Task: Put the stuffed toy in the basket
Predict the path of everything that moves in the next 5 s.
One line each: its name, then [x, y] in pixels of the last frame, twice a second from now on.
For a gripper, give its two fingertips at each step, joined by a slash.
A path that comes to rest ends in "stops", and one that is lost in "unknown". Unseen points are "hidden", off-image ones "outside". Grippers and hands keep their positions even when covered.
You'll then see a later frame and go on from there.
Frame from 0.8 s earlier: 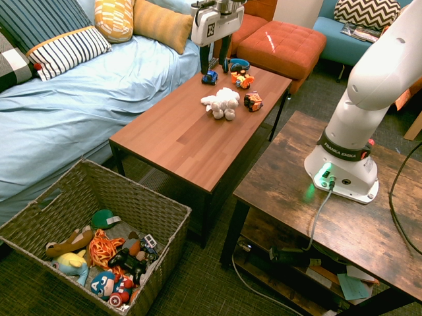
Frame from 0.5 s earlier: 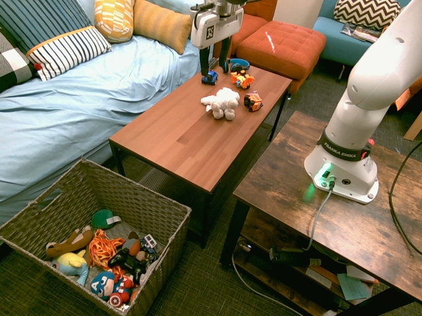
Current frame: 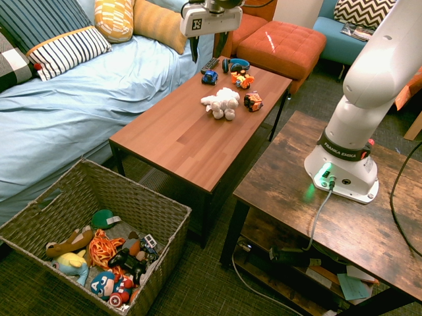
white stuffed animal: [222, 103] [222, 103] [222, 103] [222, 103] [222, 103] [222, 103] [222, 103] [199, 93] [172, 121] [133, 155] [106, 197]
gripper: [216, 57]/[196, 61] [225, 66]/[205, 67] [233, 83]/[214, 83] [233, 96]/[216, 96] [233, 102]/[216, 102] [230, 103]/[217, 104] [225, 102]/[218, 102] [199, 90]/[196, 91] [159, 121]/[156, 123] [130, 143]/[127, 146] [97, 192]/[94, 195]

